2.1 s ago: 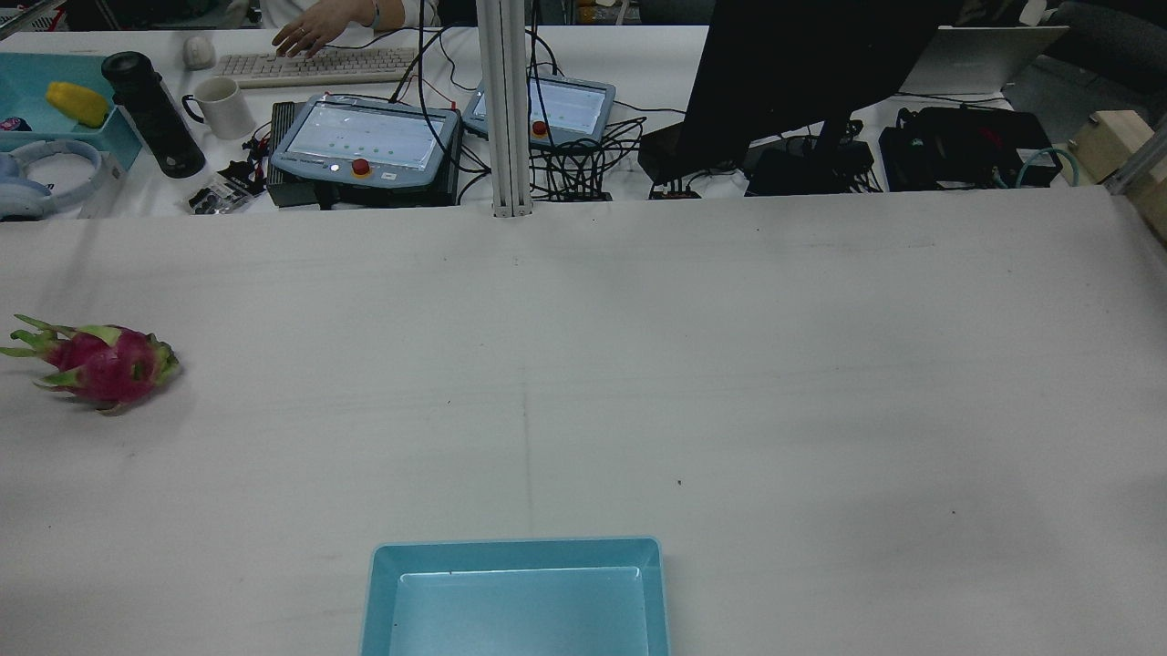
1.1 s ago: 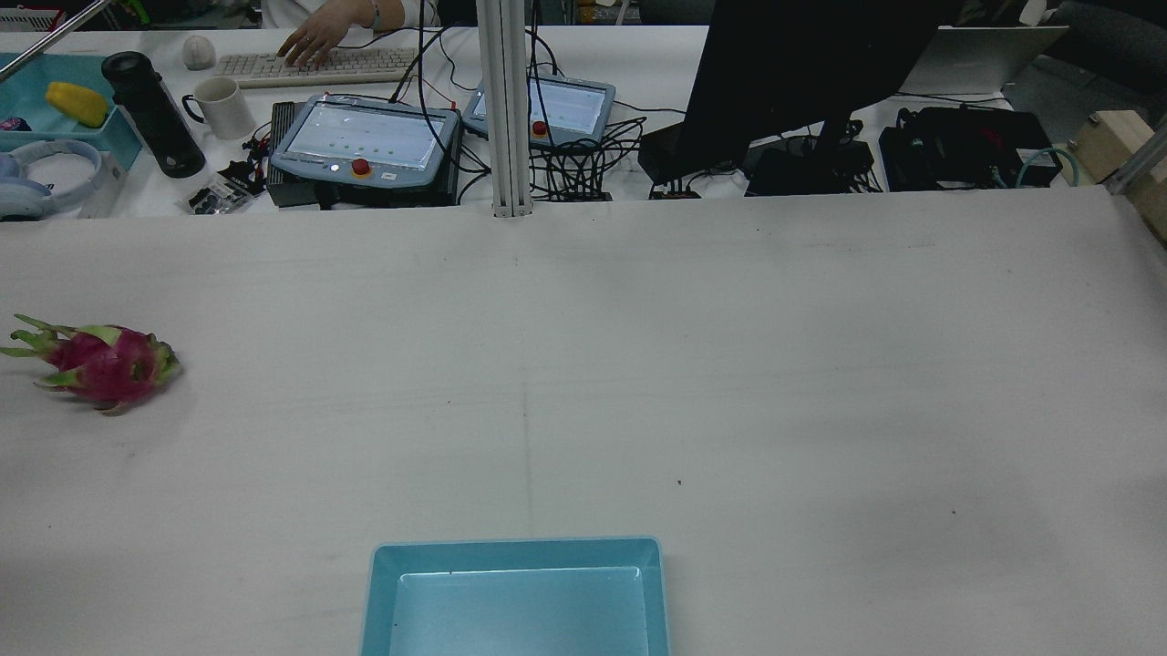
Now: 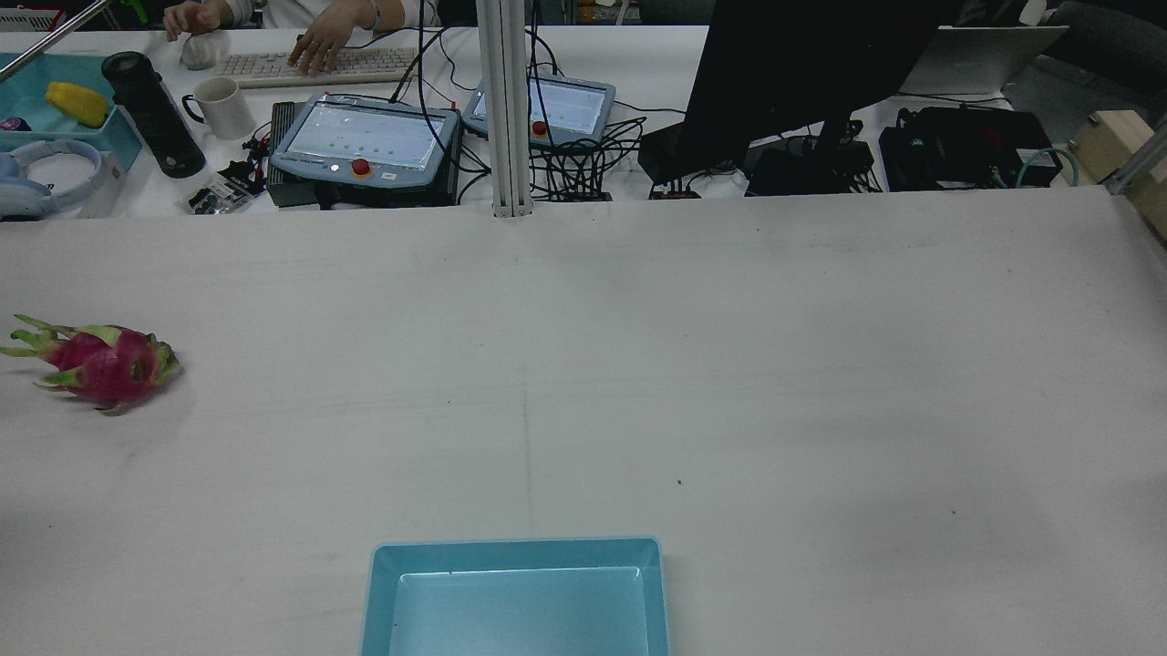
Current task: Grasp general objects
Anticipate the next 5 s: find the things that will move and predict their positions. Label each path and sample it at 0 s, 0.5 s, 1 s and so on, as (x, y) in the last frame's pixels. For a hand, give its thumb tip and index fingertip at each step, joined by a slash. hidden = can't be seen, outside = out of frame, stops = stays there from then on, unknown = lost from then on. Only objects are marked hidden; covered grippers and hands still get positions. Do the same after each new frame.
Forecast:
white and black robot hand: outside outside outside outside (92, 273)/(158, 106) (130, 323)/(191, 177) (92, 370)/(146, 225) (90, 388)/(139, 244) (106, 396)/(147, 257) (145, 426)/(184, 294) (145, 420)/(172, 284)

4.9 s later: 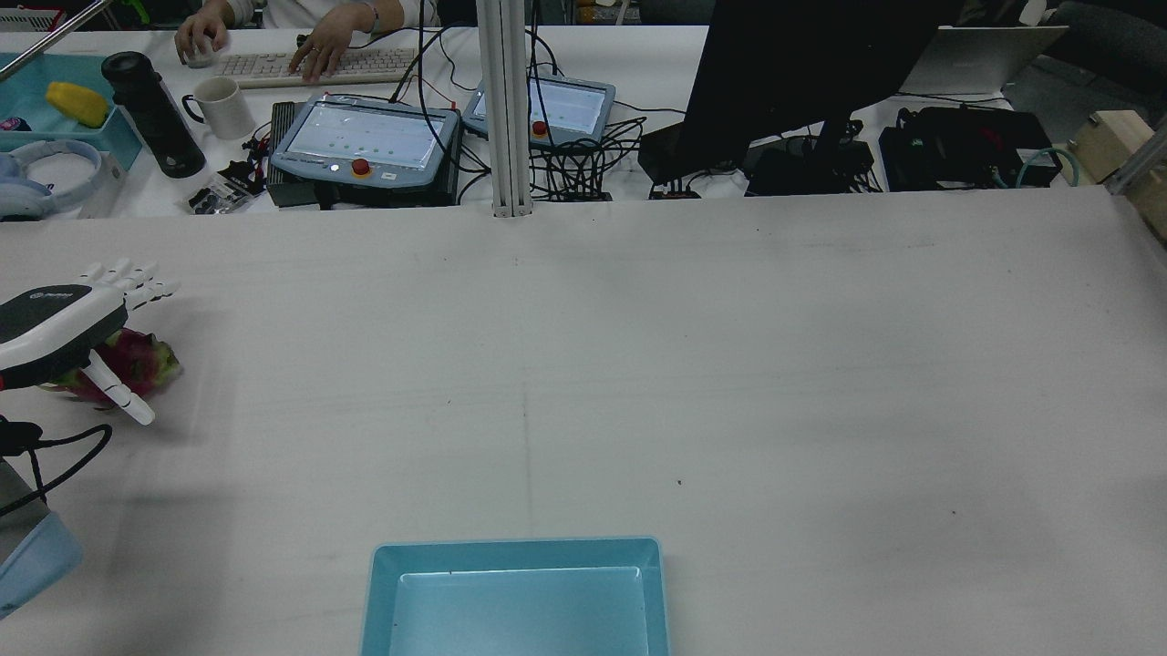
white and black robot hand: (149, 421)/(179, 286) (137, 419)/(161, 283) (143, 419)/(163, 290) (155, 414)/(172, 290) (151, 415)/(165, 296) (146, 413)/(156, 308) (141, 413)/(145, 318) (136, 417)/(129, 325) (131, 421)/(114, 333) (128, 416)/(106, 339) (128, 386)/(107, 310)

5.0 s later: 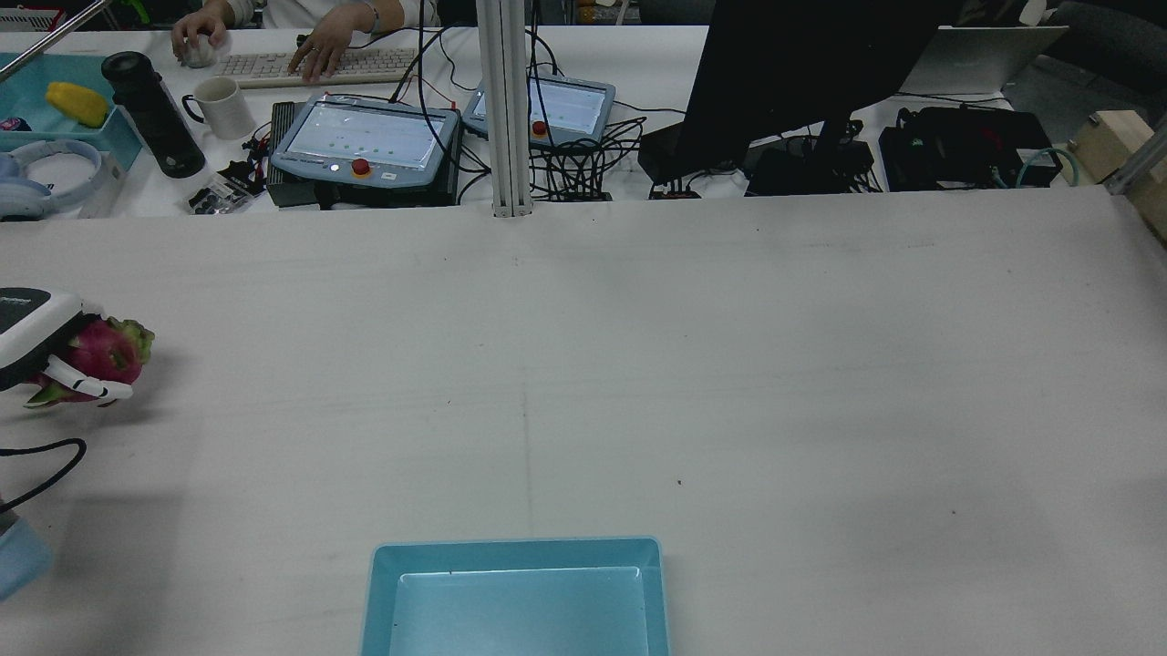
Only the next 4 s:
pink dragon fruit: (93, 357) (64, 222) (135, 220) (220, 253) (465, 466) (514, 526) (523, 568) (520, 599) (514, 610)
white and black robot hand: (129, 392)/(108, 317) (105, 273)/(95, 169) (152, 265)/(159, 154) (218, 296)/(247, 180) (456, 516)/(499, 389) (508, 584)/(556, 454) (504, 630)/(584, 478) (493, 654)/(597, 490) (494, 654)/(594, 496)
human hand on the right: (290, 69)/(304, 80) (290, 69)/(304, 80) (290, 69)/(304, 80) (290, 69)/(304, 80) (290, 69)/(304, 80) (290, 69)/(304, 80) (290, 69)/(304, 80) (283, 63)/(295, 74) (272, 53)/(279, 64)

